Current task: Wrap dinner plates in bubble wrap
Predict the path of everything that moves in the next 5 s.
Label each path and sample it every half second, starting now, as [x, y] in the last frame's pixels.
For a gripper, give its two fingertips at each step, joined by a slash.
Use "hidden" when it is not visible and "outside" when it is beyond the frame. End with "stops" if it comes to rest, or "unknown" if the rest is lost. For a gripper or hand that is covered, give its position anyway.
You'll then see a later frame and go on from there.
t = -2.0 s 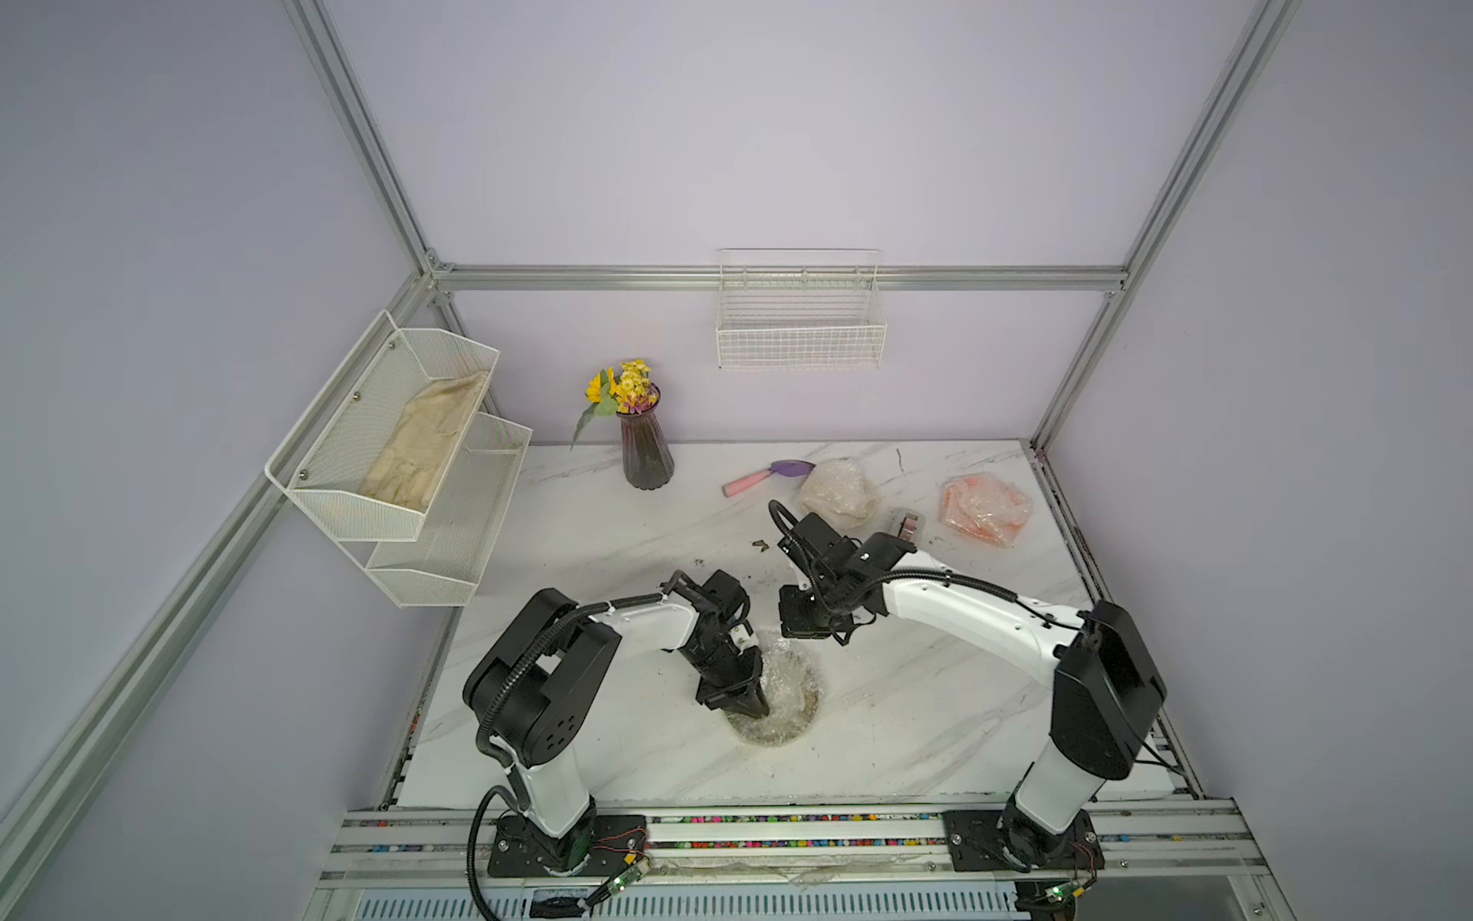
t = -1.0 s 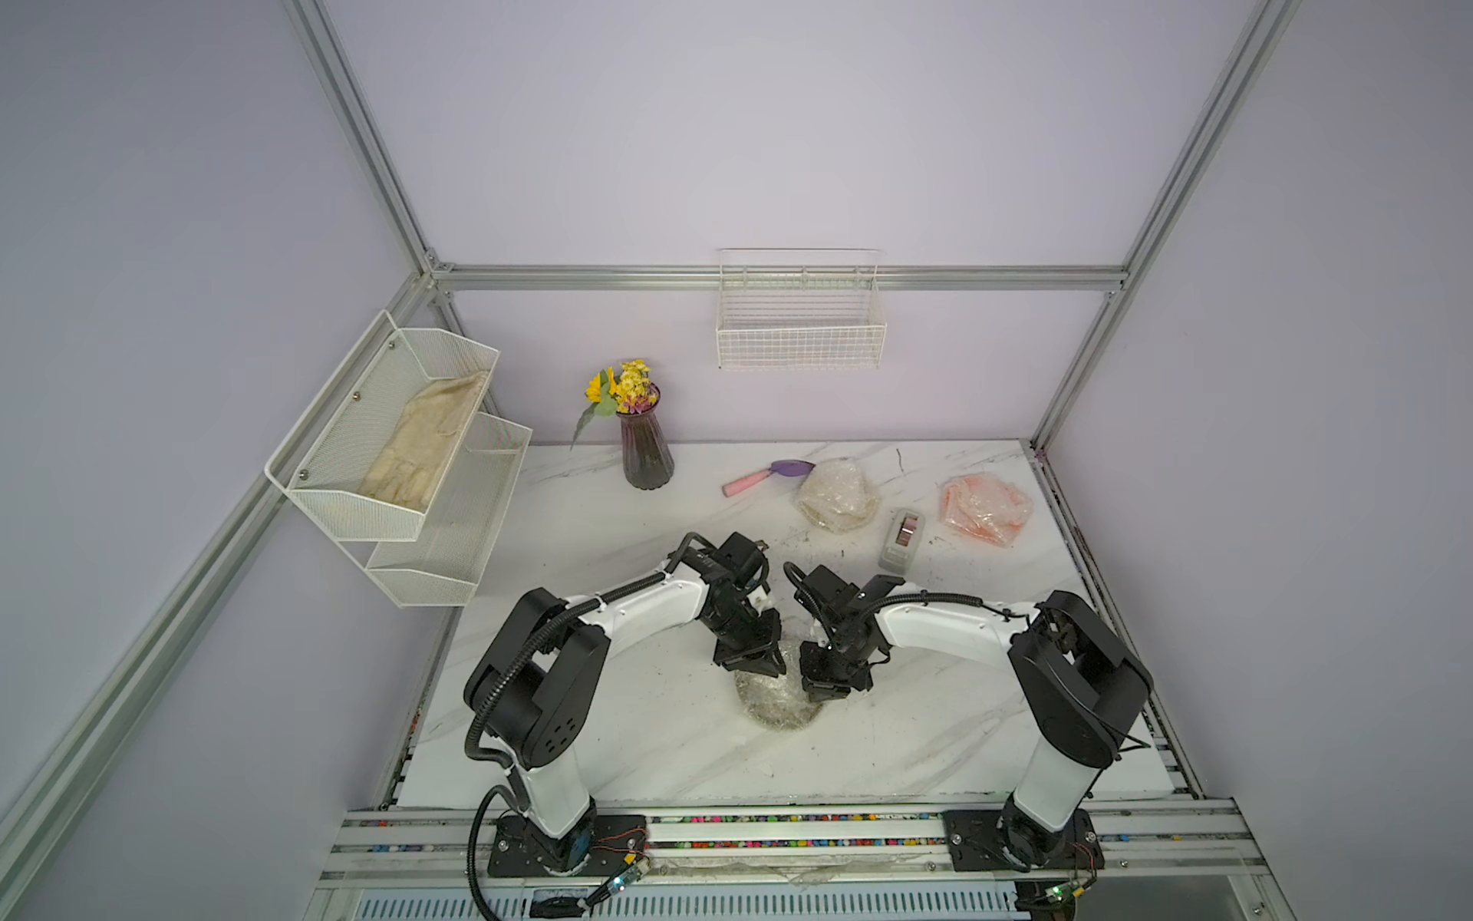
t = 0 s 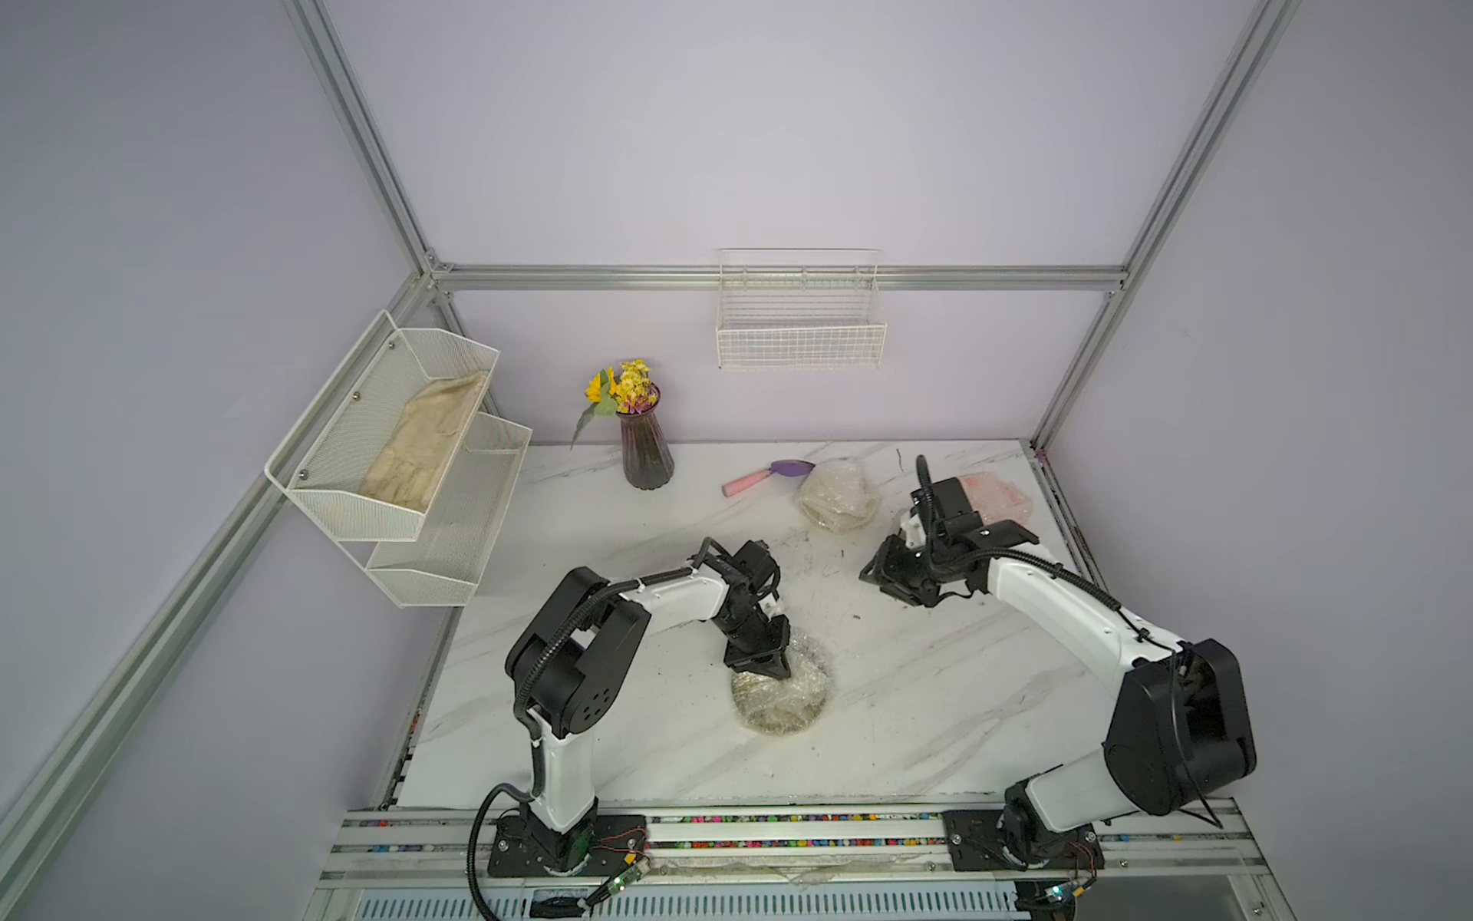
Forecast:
robot's right gripper: [861, 575]/[879, 586] [903, 535]/[911, 550] [900, 540]/[903, 549] [900, 544]/[900, 544] [897, 557]/[897, 557] [886, 588]/[886, 588] [894, 603]/[894, 603] [874, 604]/[874, 604] [824, 670]/[824, 670] [820, 711]/[820, 711] [827, 723]/[827, 723]

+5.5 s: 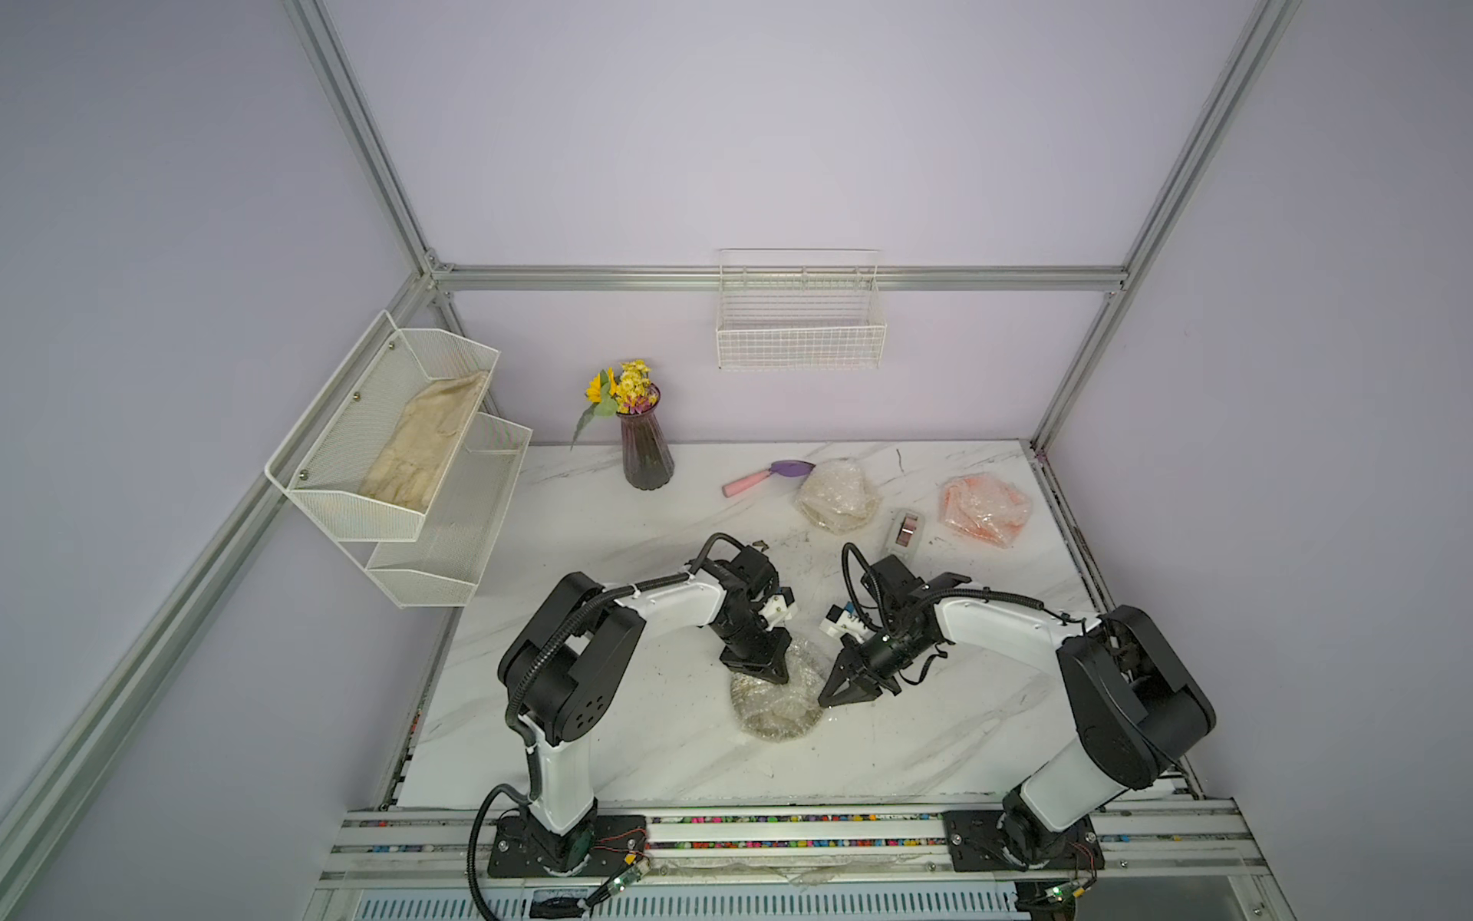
bubble-wrapped gray plate: [778, 691] [772, 692] [769, 693] [769, 695] [769, 695] [767, 695] [765, 690] [751, 648] [726, 554] [718, 532] [718, 532]
robot's left gripper: [782, 683]/[784, 683] [780, 682]/[782, 682] [779, 678]/[786, 679] [803, 688]/[808, 689] [794, 695]/[799, 696] [795, 697]/[799, 697] [795, 697]/[799, 698] [756, 630]/[793, 633] [664, 584]/[722, 582] [595, 595]/[655, 586] [542, 584]/[598, 574]
robot's right gripper: [820, 703]/[820, 703] [820, 715]/[820, 715] [818, 713]/[818, 713] [818, 713]/[818, 713] [844, 700]/[859, 705] [815, 704]/[831, 715] [806, 699]/[810, 704] [789, 667]/[791, 669] [747, 561]/[748, 563] [786, 509]/[824, 536] [934, 591]/[989, 594]

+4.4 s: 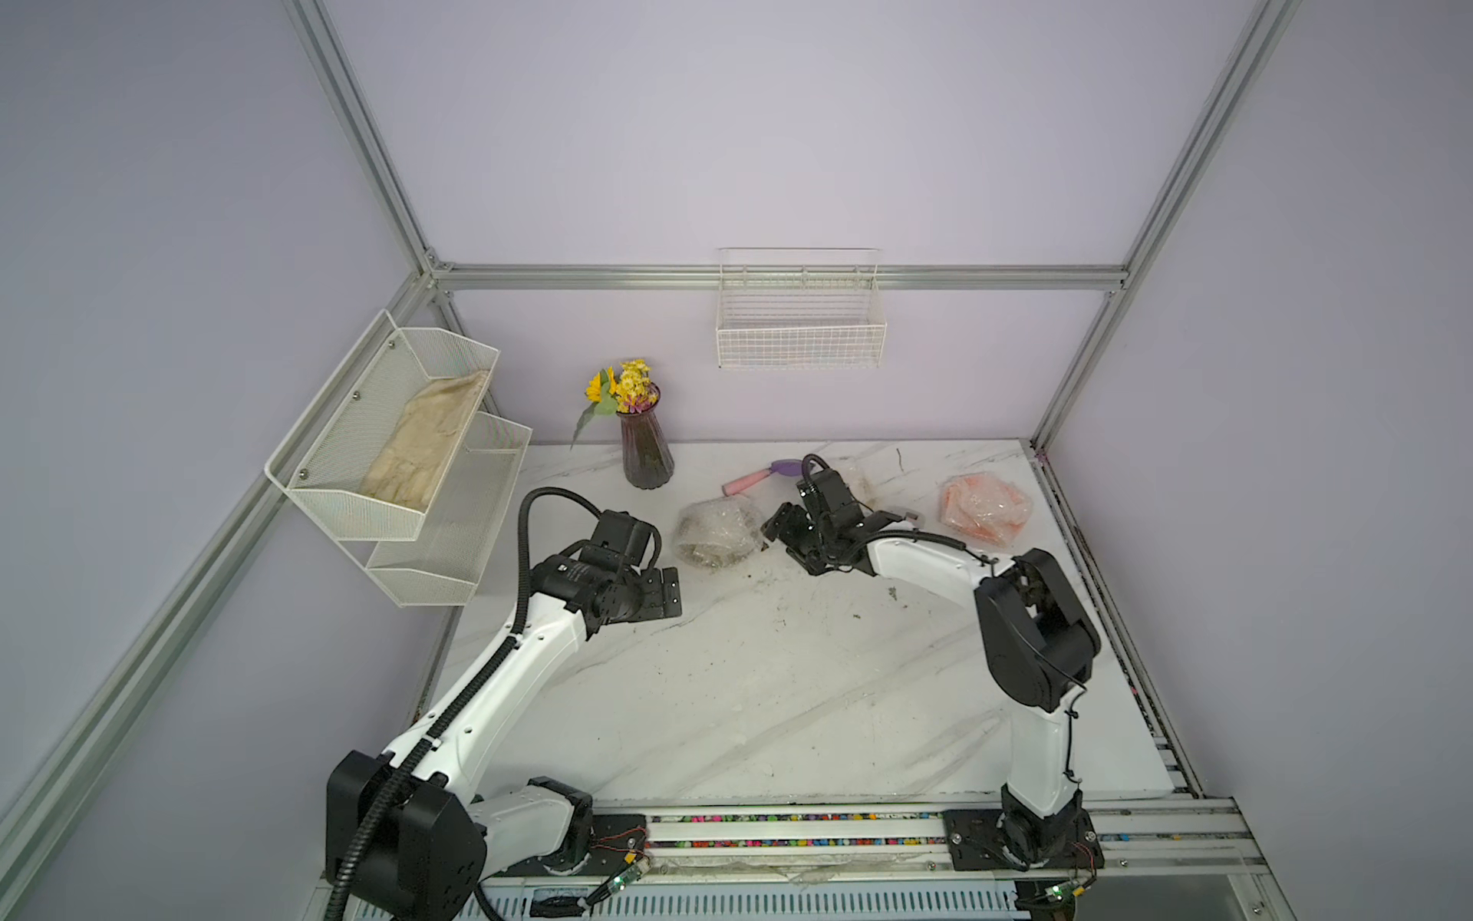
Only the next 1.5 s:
robot's left gripper: [612, 603]/[671, 595] [545, 584]/[602, 573] [549, 584]/[603, 574] [555, 571]/[610, 564]
robot's right gripper: [764, 527]/[791, 549] [920, 565]/[976, 571] [940, 580]/[991, 586] [931, 575]/[981, 579]

